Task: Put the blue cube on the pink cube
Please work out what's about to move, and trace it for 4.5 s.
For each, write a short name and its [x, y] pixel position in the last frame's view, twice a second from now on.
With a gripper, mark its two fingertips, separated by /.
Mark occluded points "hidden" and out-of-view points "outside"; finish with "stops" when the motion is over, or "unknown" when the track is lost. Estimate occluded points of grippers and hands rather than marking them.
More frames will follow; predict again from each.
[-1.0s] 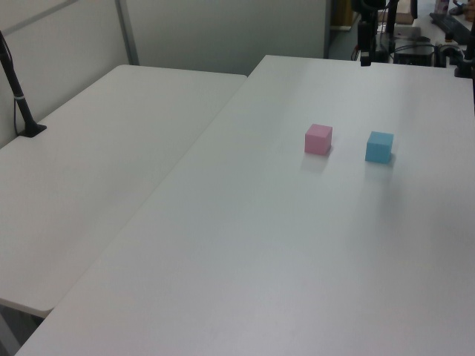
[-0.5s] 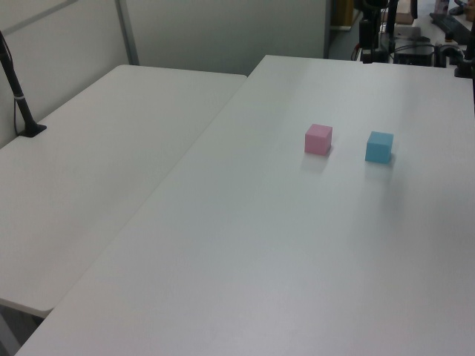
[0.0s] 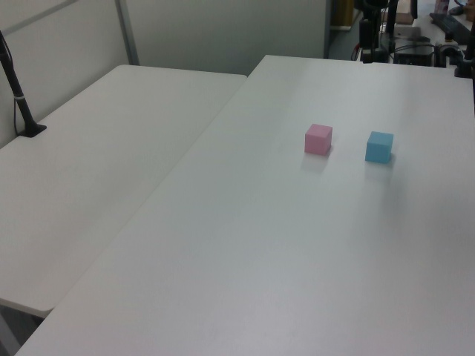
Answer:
blue cube: [379, 148] [379, 148] [379, 148] [379, 148] [373, 126] [351, 101] [326, 108] [317, 119] stops
gripper: [374, 49]/[368, 63] [372, 80]/[367, 95] [381, 111]/[378, 130] [379, 135]/[378, 155] [377, 137]/[376, 150] [354, 89]/[350, 98] [326, 111]/[321, 121] [321, 116]/[317, 126] [325, 112]/[318, 128] [344, 61]/[335, 75]

